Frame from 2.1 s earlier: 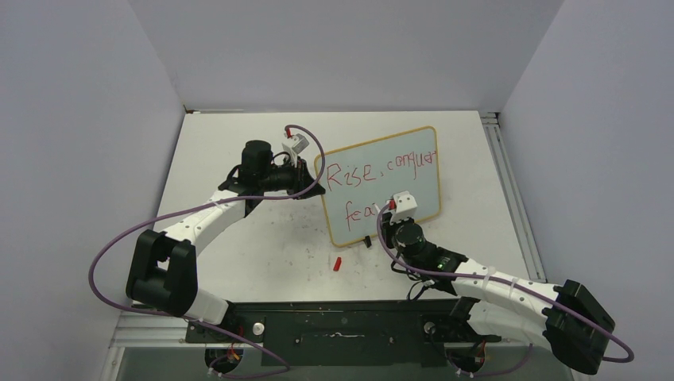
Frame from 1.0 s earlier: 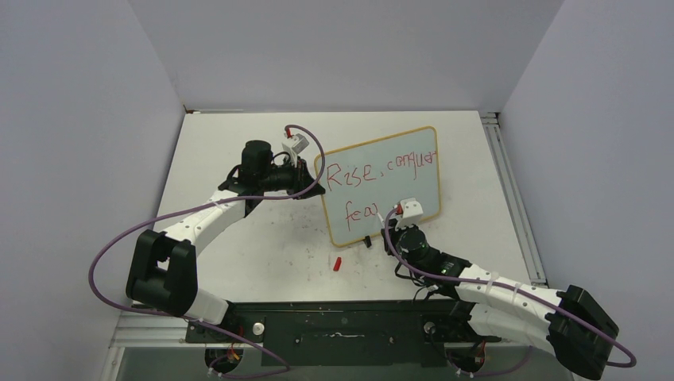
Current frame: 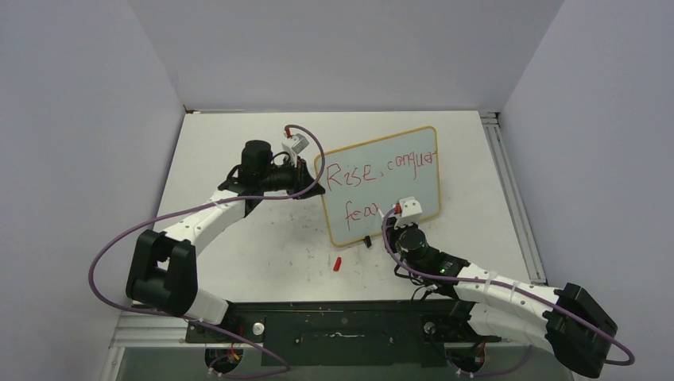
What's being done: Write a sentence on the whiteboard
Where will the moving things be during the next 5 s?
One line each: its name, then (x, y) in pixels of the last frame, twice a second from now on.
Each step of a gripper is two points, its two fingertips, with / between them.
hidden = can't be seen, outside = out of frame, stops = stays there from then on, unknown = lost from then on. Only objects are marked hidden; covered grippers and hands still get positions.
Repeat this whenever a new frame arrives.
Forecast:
robot's right gripper: (385, 226)/(389, 225) (385, 222)/(389, 221) (386, 221)/(390, 220) (393, 217)/(397, 216) (393, 217)/(398, 217) (391, 218)/(395, 217) (389, 228)/(393, 227) (391, 229)/(396, 229) (389, 234)/(393, 234) (399, 227)/(404, 227) (397, 227)/(402, 226)

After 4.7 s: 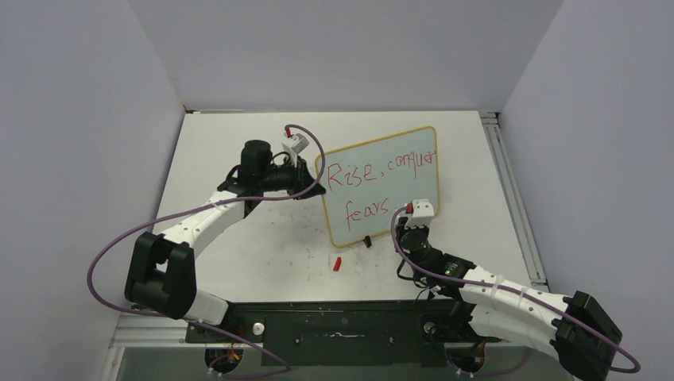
white marker pen: (400, 226) (398, 224) (404, 218) (407, 213) (406, 212) (400, 214) (399, 216) (401, 216) (402, 216) (400, 211) (396, 207)
robot's left gripper: (324, 188)/(325, 189) (324, 188)/(325, 189) (324, 188)/(325, 189) (319, 187)/(325, 192) (300, 193)/(318, 203) (312, 251)/(334, 259) (325, 265)/(346, 273) (328, 266)/(343, 272) (328, 262)/(337, 266) (342, 261)/(344, 262) (345, 243)/(347, 245)
robot's right gripper: (399, 227)/(403, 226) (397, 227)/(401, 226) (402, 218)/(406, 218) (406, 213)/(410, 212) (403, 214)/(407, 213) (396, 217)/(400, 216) (396, 219)/(400, 217) (398, 219)/(402, 218) (399, 219)/(403, 218) (400, 219)/(404, 217) (395, 209)/(399, 207)

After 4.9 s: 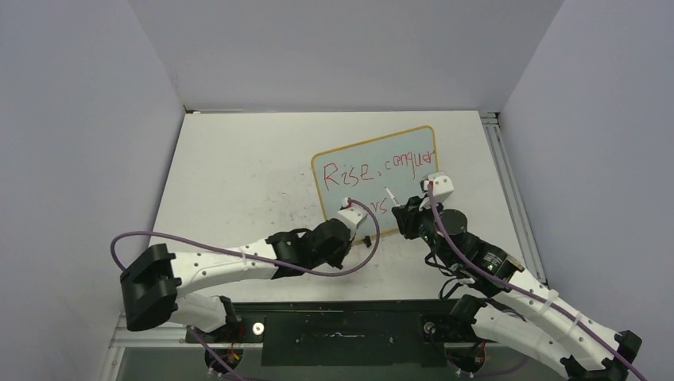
white marker pen: (398, 206) (383, 214) (368, 236) (361, 256) (360, 260) (359, 261) (359, 262) (359, 264) (356, 270) (351, 278) (346, 281)
robot's left gripper: (345, 248)/(346, 250) (320, 227)/(321, 229) (322, 249)/(323, 252) (327, 259)/(327, 261) (327, 261)/(328, 263) (328, 262)/(329, 265) (328, 263)/(329, 266) (329, 264)/(330, 267) (330, 271)/(331, 274) (332, 278)/(332, 281) (328, 281)/(328, 283)
robot's right gripper: (395, 208)/(399, 207) (385, 206)/(389, 205) (368, 241)/(370, 239) (363, 261)/(364, 259) (362, 264)/(363, 262) (362, 264)/(363, 262) (362, 265)/(363, 262) (361, 267)/(362, 264) (359, 274)/(359, 271) (352, 281)/(353, 279) (348, 284)/(348, 282)

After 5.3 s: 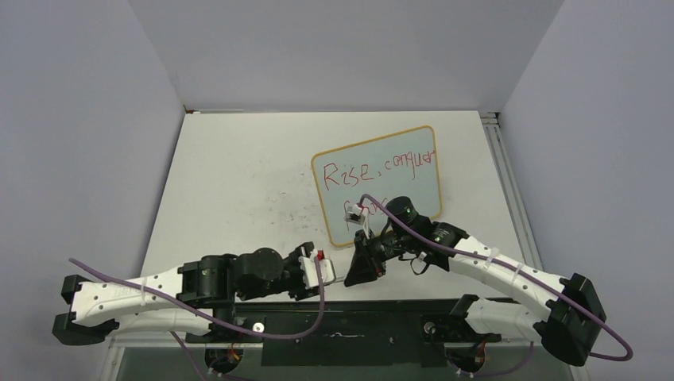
white marker pen: (343, 279) (344, 246) (342, 226) (340, 225) (340, 228) (341, 228) (341, 228) (340, 225) (340, 225) (340, 224) (351, 220)
red marker cap: hidden (323, 225) (321, 218) (321, 216) (321, 220) (322, 221) (323, 220) (322, 218) (322, 217) (324, 216) (335, 206)
robot's left gripper: (324, 259)/(329, 278) (303, 218)/(323, 237) (312, 209)/(327, 220) (317, 208)/(326, 215) (319, 207)/(323, 211) (323, 209)/(324, 210) (324, 208)/(326, 210) (325, 207)/(326, 209) (326, 206)/(327, 208) (327, 205)/(328, 206) (291, 182)/(315, 193)
robot's right gripper: (345, 282)/(346, 280) (344, 249)/(345, 247) (341, 230)/(342, 226) (340, 231)/(340, 227) (339, 232)/(339, 229) (339, 232)/(339, 229) (340, 232)/(339, 228) (339, 231)/(338, 227) (337, 230)/(336, 226) (337, 229)/(337, 225) (351, 217)/(353, 215)

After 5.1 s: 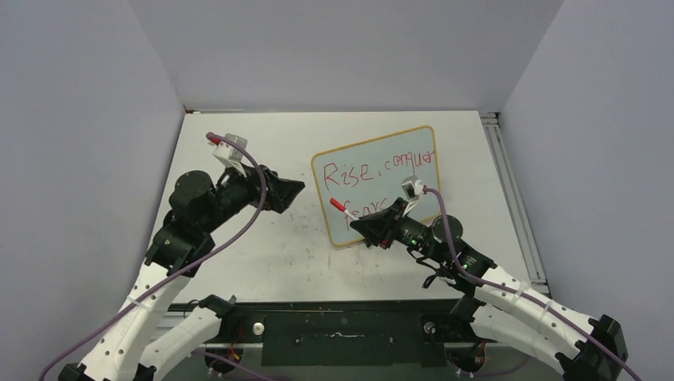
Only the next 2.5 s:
white marker pen: (354, 219) (336, 254) (325, 266) (323, 273) stops
red marker cap: (337, 204) (320, 244) (311, 253) (309, 257) stops
robot's left gripper: (277, 172)/(303, 182) (241, 189)/(272, 189) (238, 189)/(270, 189) (238, 189)/(269, 189) (223, 189)/(256, 186) (208, 190)/(243, 184)
robot's right gripper: (351, 222)/(354, 220) (333, 259)/(337, 257) (319, 261)/(323, 259) (316, 267)/(336, 255) (354, 209)/(384, 201) (443, 173)/(475, 180)

